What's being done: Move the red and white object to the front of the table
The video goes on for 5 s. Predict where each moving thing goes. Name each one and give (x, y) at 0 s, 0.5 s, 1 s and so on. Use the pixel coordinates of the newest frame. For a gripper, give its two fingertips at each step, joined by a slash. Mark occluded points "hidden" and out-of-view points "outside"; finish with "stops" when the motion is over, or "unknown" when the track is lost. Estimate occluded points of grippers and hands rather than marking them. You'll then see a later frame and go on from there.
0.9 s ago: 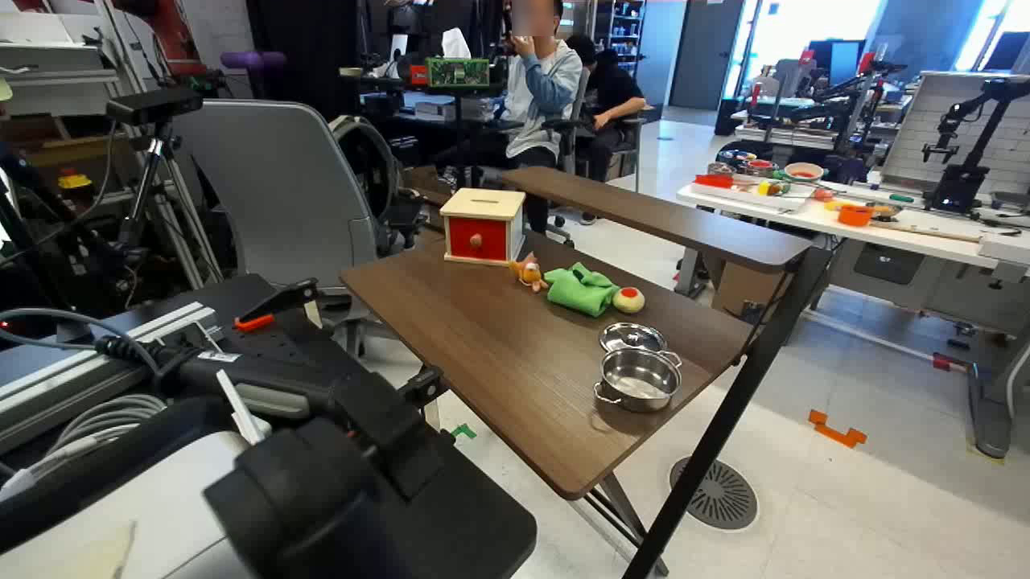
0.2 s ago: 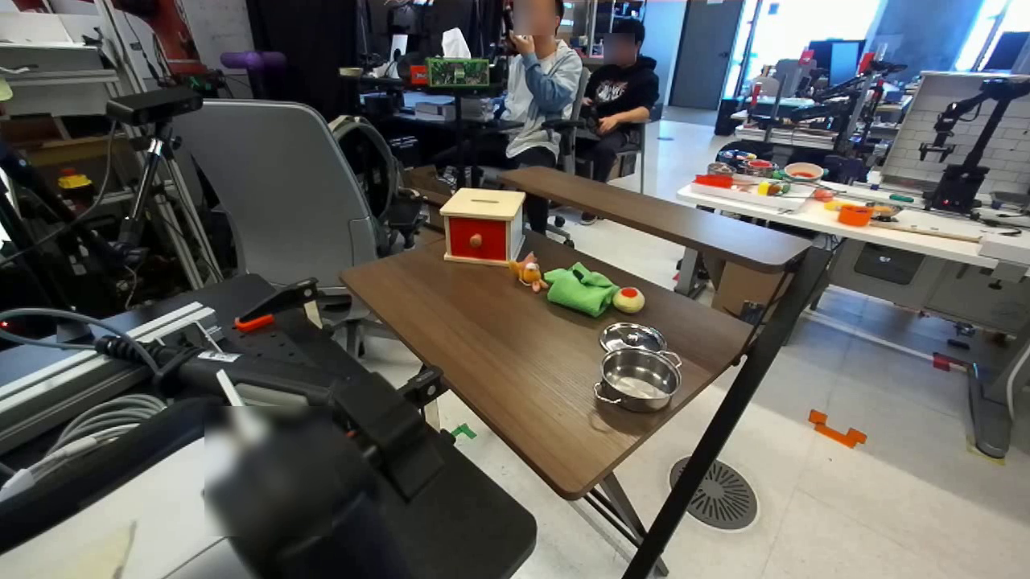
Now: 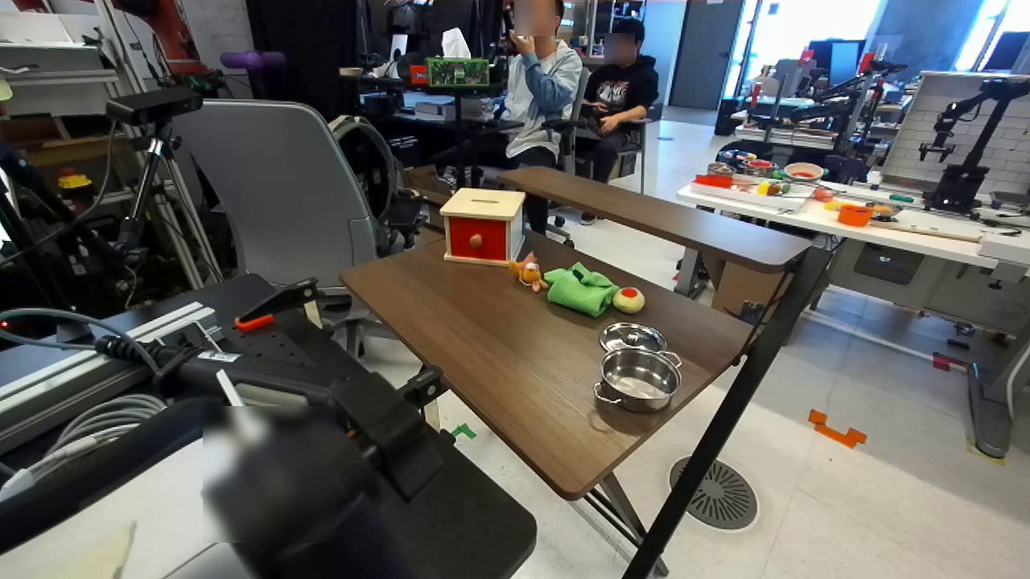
gripper: outside outside outside (551, 31)/(509, 11) (576, 191)/(555, 161) (609, 290)/(599, 256) (641, 310)/(636, 277) (645, 312)/(641, 280) (640, 313)/(636, 284) (636, 312)/(634, 300) (642, 291)/(642, 289)

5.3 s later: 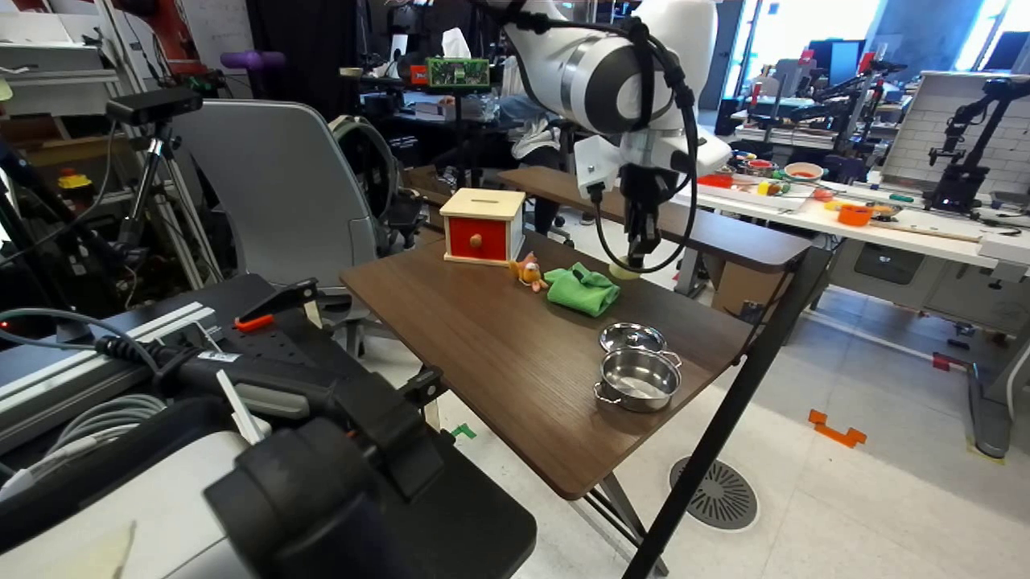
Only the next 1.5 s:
red and white plush toy: (626, 269) (534, 291) (498, 315) (476, 338)
gripper: (635, 267)/(634, 265) (548, 280)/(546, 278) (484, 343)/(482, 340) (499, 345)/(486, 326)

